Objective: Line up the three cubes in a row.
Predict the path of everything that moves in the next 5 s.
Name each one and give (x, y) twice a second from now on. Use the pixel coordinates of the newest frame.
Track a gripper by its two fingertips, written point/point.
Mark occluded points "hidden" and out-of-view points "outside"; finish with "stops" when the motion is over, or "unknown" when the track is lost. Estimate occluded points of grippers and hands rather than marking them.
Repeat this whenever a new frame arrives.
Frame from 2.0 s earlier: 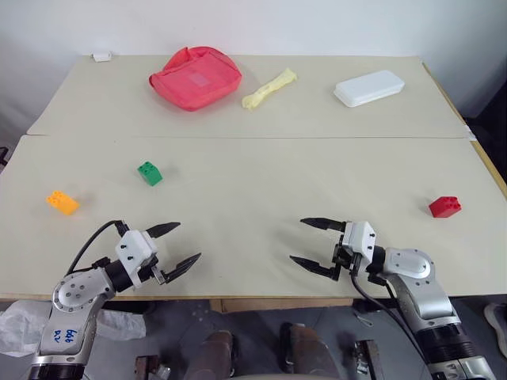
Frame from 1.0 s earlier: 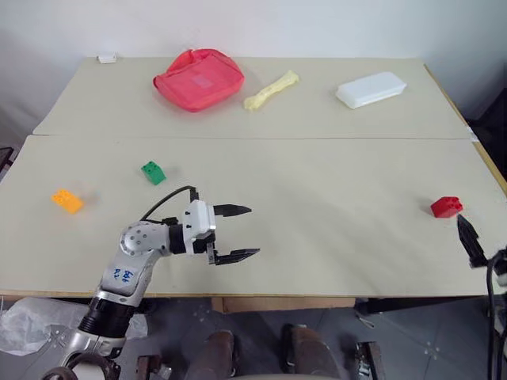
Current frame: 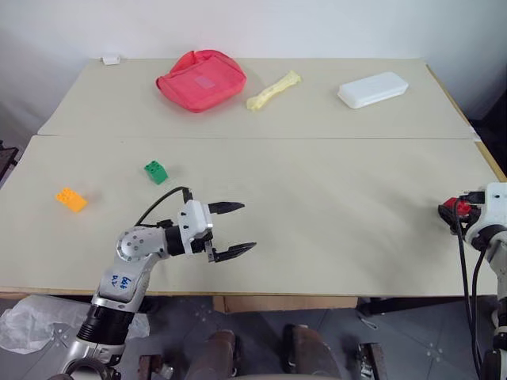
red toy brick: (456, 208) (369, 200) (279, 210) (274, 215) (276, 215) (276, 215) (276, 215) (276, 215) (280, 215) (280, 215) (271, 215)
green toy brick: (156, 173) (151, 173) (149, 174) (148, 174) (151, 173) (151, 173) (151, 173) (173, 180) (223, 214) (230, 215) (221, 216)
orange toy brick: (71, 199) (66, 202) (62, 203) (60, 204) (65, 202) (65, 202) (65, 202) (66, 200) (70, 198) (70, 198) (56, 206)
left gripper: (245, 205)/(257, 243) (228, 213)/(242, 249) (200, 228)/(217, 259) (174, 229)/(198, 255) (74, 275)/(112, 279) (120, 176)/(152, 188) (143, 169)/(169, 180) (166, 175)/(179, 186) (223, 204)/(226, 222) (234, 201)/(232, 226) (147, 209)/(166, 237)
right gripper: (459, 199)/(438, 207) (367, 193)/(356, 205) (273, 196)/(271, 220) (265, 188)/(268, 224) (279, 211)/(277, 256) (303, 203)/(295, 244) (303, 206)/(292, 247) (307, 211)/(295, 252) (322, 221)/(309, 261) (327, 222)/(313, 261) (288, 212)/(280, 260)

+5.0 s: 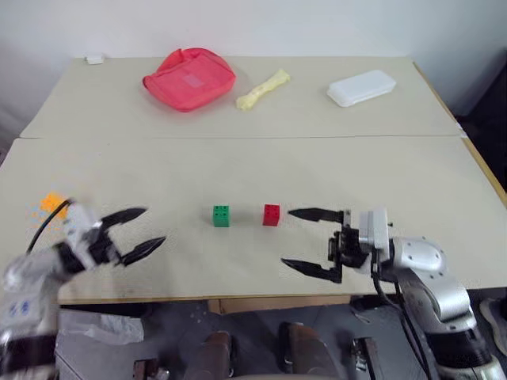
red toy brick: (271, 215) (282, 217) stops
green toy brick: (221, 216) (232, 214) stops
orange toy brick: (56, 206) (73, 195) (75, 193) (69, 197) (70, 196) (97, 199) (142, 205) (186, 210) stops
left gripper: (147, 209)/(166, 237) (24, 287)/(45, 288) (23, 232)/(52, 217) (43, 198)/(68, 178) (55, 198)/(73, 182) (89, 199)/(100, 193) (140, 200)/(147, 205) (191, 202)/(194, 217) (188, 202)/(193, 223) (176, 204)/(179, 231) (170, 201)/(174, 229)
right gripper: (288, 212)/(280, 260) (262, 202)/(261, 253) (259, 205)/(258, 256) (260, 208)/(258, 258) (260, 207)/(257, 255) (274, 212)/(269, 259) (297, 221)/(289, 266) (319, 229)/(309, 273) (324, 224)/(313, 268) (316, 213)/(307, 258) (311, 211)/(304, 256)

